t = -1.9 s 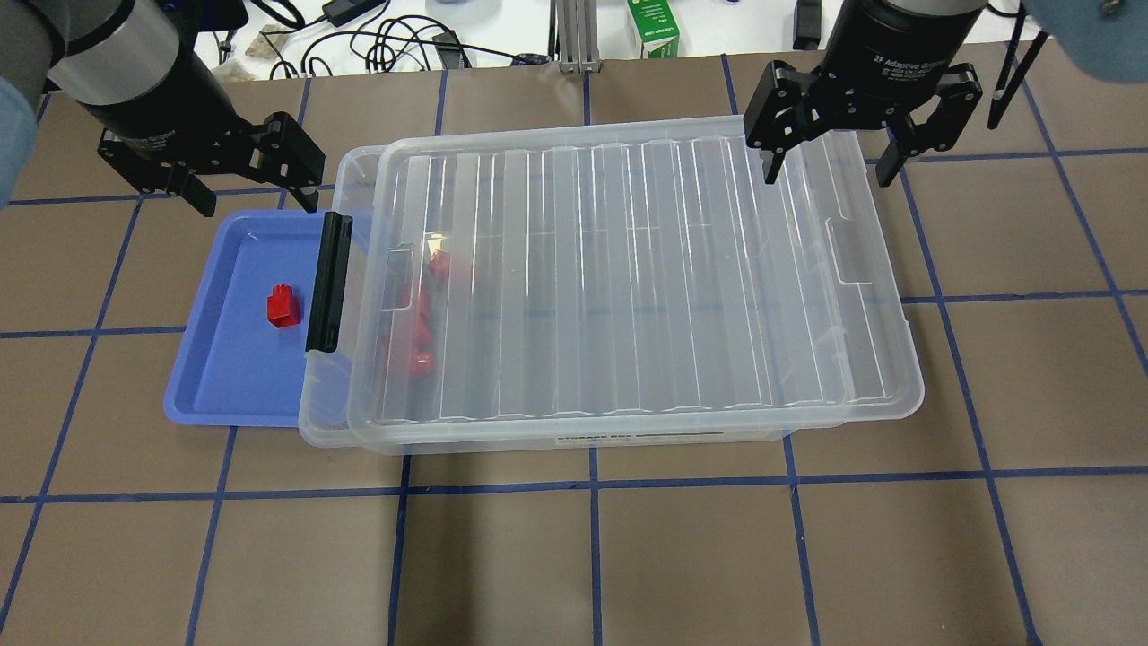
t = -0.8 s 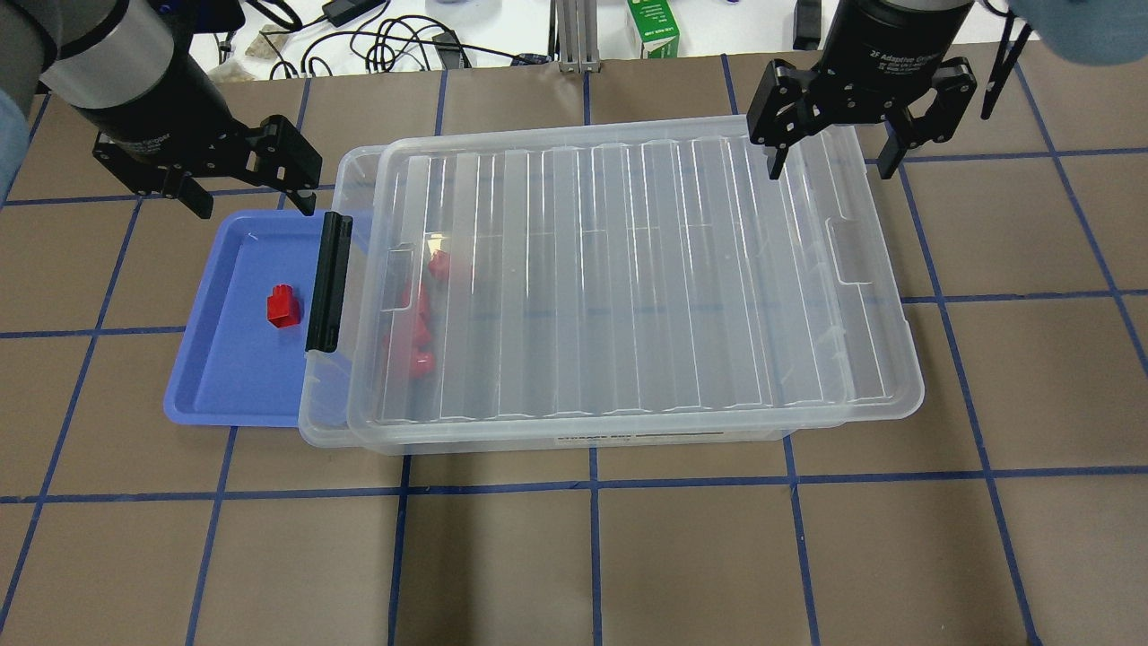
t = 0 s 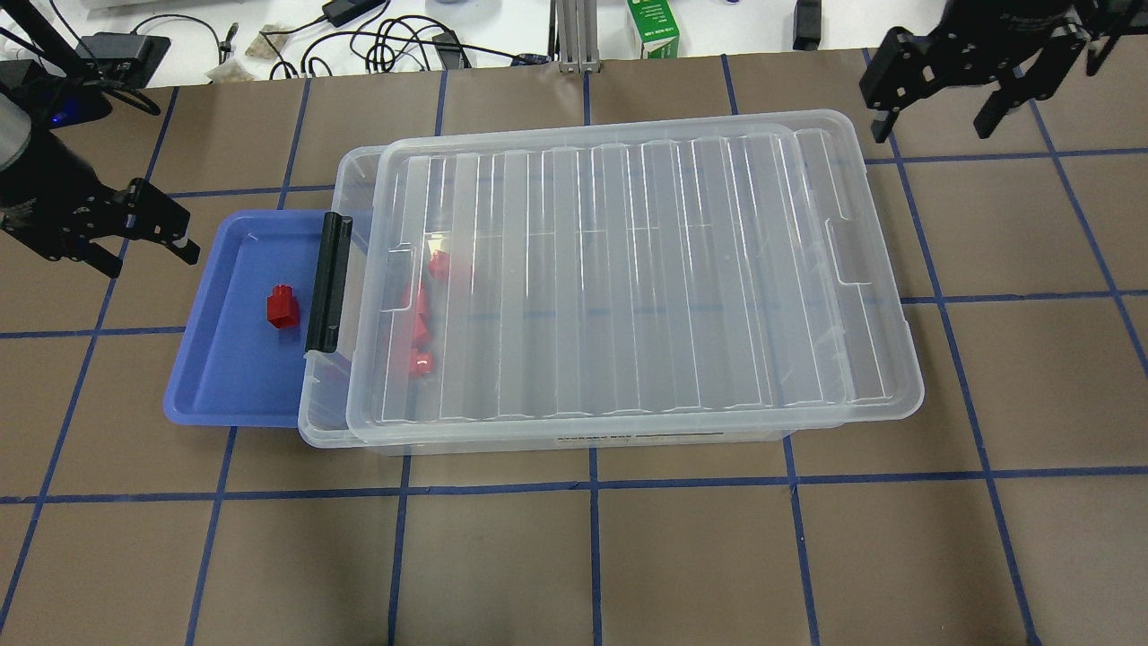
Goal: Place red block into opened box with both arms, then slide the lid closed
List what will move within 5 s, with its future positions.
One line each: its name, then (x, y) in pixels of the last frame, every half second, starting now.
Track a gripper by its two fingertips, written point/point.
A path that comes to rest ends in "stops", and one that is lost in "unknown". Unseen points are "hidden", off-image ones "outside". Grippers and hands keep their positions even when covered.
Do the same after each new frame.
red block: (282, 307) (282, 307) (281, 307) (278, 309) (275, 309) (273, 306) (266, 294) (239, 237) (359, 219) (424, 263) (522, 235)
clear ribbed plastic lid: (628, 276) (628, 276) (628, 276) (628, 276) (634, 275) (650, 273) (670, 271) (706, 269) (752, 268) (763, 267) (766, 267)
robot's left gripper: (130, 274)/(200, 260) (181, 290)/(243, 273) (231, 298)/(285, 271) (249, 308)/(300, 279) (246, 326)/(290, 305) (273, 317)/(293, 306) (249, 289)/(270, 278) (238, 223)/(264, 212) (352, 220)/(379, 214) (365, 237)/(400, 230) (333, 227)/(407, 211)
robot's right gripper: (899, 139)/(992, 137) (881, 186)/(963, 188) (859, 214)/(935, 214) (853, 223)/(927, 222) (860, 214)/(933, 209) (880, 211)/(952, 205) (920, 213)/(991, 204) (952, 214)/(1025, 202) (980, 214)/(1052, 201) (990, 213)/(1063, 200) (993, 214)/(1066, 200)

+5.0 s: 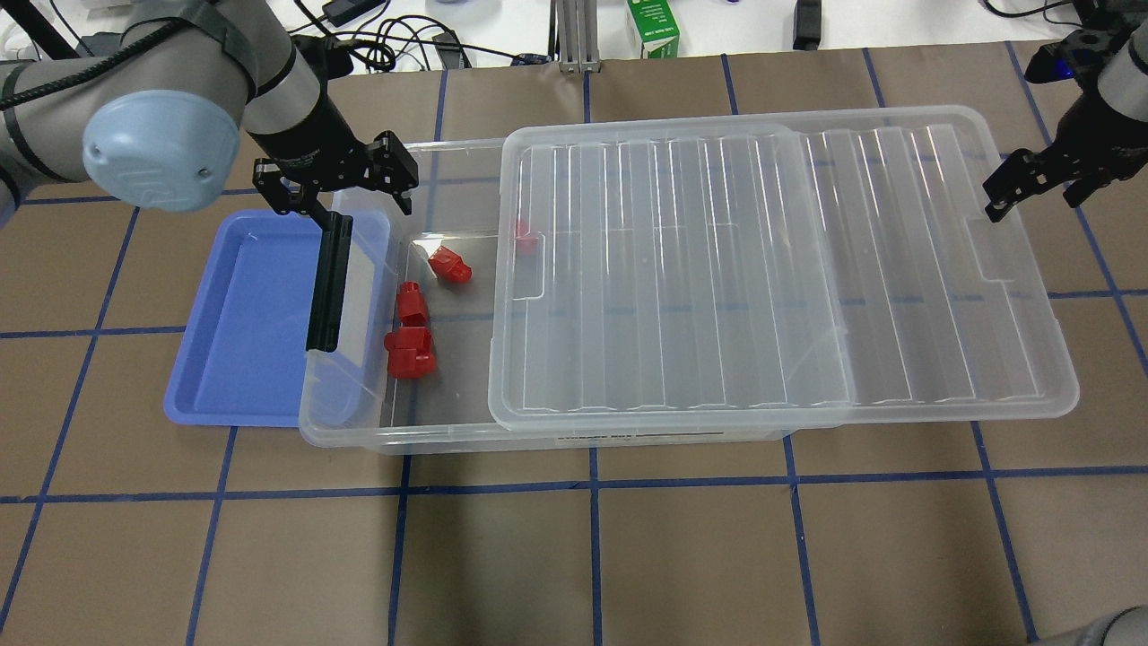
clear ribbed plastic lid: (766, 267) (767, 267) (769, 267) (770, 267) (770, 267) (770, 267) (770, 267) (770, 267) (770, 267) (737, 269) (688, 273)
robot's left gripper: (333, 227)/(407, 211) (262, 193)/(348, 183) (195, 179)/(288, 177) (200, 175)/(294, 167) stops
robot's right gripper: (993, 214)/(1066, 200) (996, 212)/(1069, 197) (993, 190)/(1070, 179) (937, 130)/(1030, 123) (882, 124)/(979, 118) (922, 122)/(1016, 114) (1049, 141)/(1133, 129) (1074, 184)/(1146, 175) (1044, 221)/(1116, 219) (998, 219)/(1072, 218) (949, 220)/(1024, 220)

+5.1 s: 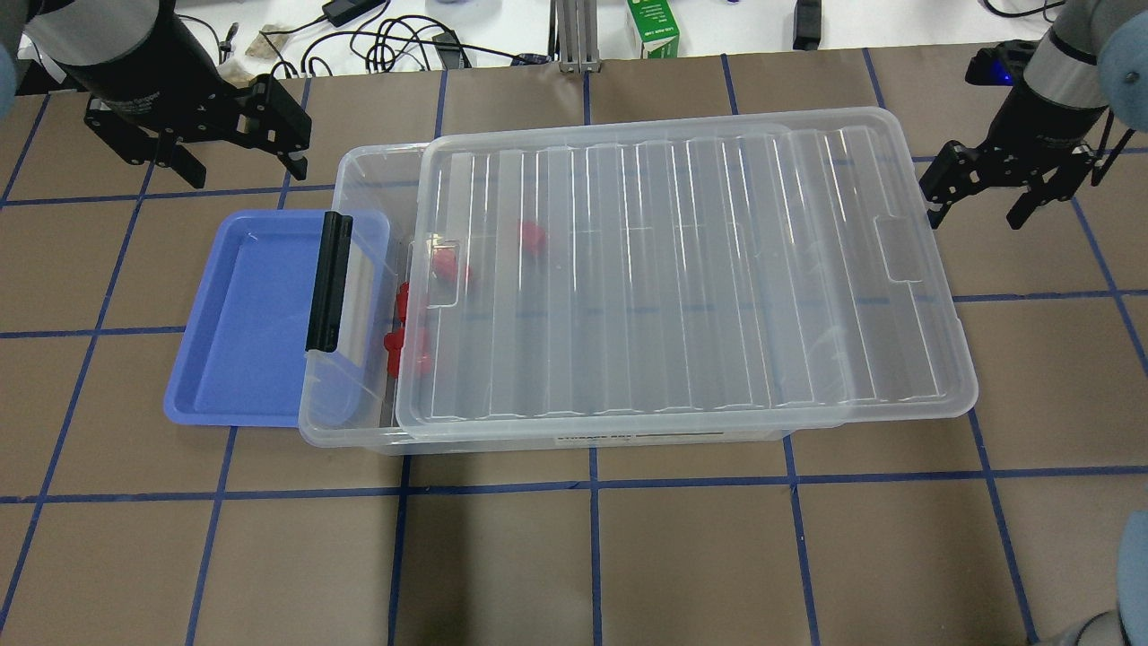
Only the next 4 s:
clear ribbed plastic lid: (674, 275) (646, 276) (618, 277) (590, 278) stops
robot's right gripper: (935, 223)/(1010, 223) (890, 226)/(966, 227) (864, 226)/(940, 226) (848, 226)/(925, 225) (861, 202)/(940, 198) (914, 181)/(1011, 173) (850, 196)/(955, 195) (798, 204)/(901, 206) (795, 204)/(897, 205)

